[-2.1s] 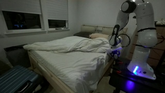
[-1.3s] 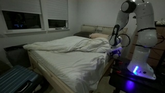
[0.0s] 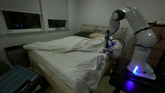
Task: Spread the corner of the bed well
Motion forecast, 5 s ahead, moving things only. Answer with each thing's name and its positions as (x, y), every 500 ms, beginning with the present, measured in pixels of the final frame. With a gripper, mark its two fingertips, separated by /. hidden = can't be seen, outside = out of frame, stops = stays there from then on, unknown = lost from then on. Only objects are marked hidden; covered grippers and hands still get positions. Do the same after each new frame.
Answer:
gripper: (111, 54)/(105, 53) (112, 52)/(107, 51) (110, 53)/(105, 52) (108, 53)/(104, 53) (108, 54)/(106, 54) (107, 54)/(107, 54) (109, 54)/(109, 54) (109, 55)/(109, 55) (109, 56)/(109, 56) (109, 57)/(109, 57) (109, 57)/(108, 57)

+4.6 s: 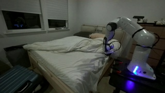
gripper: (109, 57)/(109, 57) (109, 57)/(108, 57) (112, 60)/(111, 60) (115, 59)/(111, 60) (117, 58)/(112, 59) (115, 58)/(110, 58) (112, 57)/(107, 56) (114, 55)/(109, 53) (116, 50)/(111, 48) (119, 48)/(114, 46) (119, 47)/(115, 45)

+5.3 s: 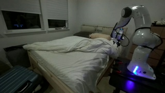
gripper: (117, 47)/(114, 44) (113, 46)/(111, 44) (111, 49)/(110, 46) (110, 49)/(110, 47) (110, 49)/(110, 48) (106, 50)/(105, 50) (103, 52)/(103, 52) (103, 53)/(103, 53) (105, 54)/(105, 54) (108, 53)/(108, 53) (110, 52)/(110, 52)

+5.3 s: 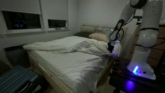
gripper: (111, 52)/(111, 53) (111, 52)/(108, 54) (108, 48)/(103, 48) (106, 44)/(101, 43) (105, 43)/(101, 43) (107, 44)/(102, 44) (109, 45)/(104, 45) (107, 47)/(103, 47) (106, 47)/(104, 47) (105, 47)/(105, 47) (103, 47)/(103, 47)

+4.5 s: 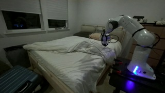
white duvet: (80, 47) (80, 47) (80, 48) (80, 48) (81, 48) (81, 48) (81, 48) (81, 48) (82, 49) stops
gripper: (105, 47)/(105, 47) (102, 47)/(102, 47) (100, 48)/(100, 48) (99, 50)/(99, 50) (99, 53)/(99, 53) (99, 57)/(99, 57) (97, 60)/(97, 60) (95, 61)/(95, 61) (94, 60)/(93, 62) (92, 51)/(88, 53) (94, 43)/(90, 43)

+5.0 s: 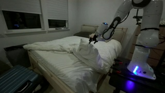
gripper: (94, 43)/(90, 43) (93, 41)/(89, 40) (91, 41)/(87, 41) (92, 43)/(88, 44) (91, 43)/(88, 44) (91, 44)/(88, 45) (90, 46)/(86, 47) (89, 48)/(85, 49) (88, 49)/(86, 49) (81, 48)/(81, 49) (74, 47)/(74, 47)

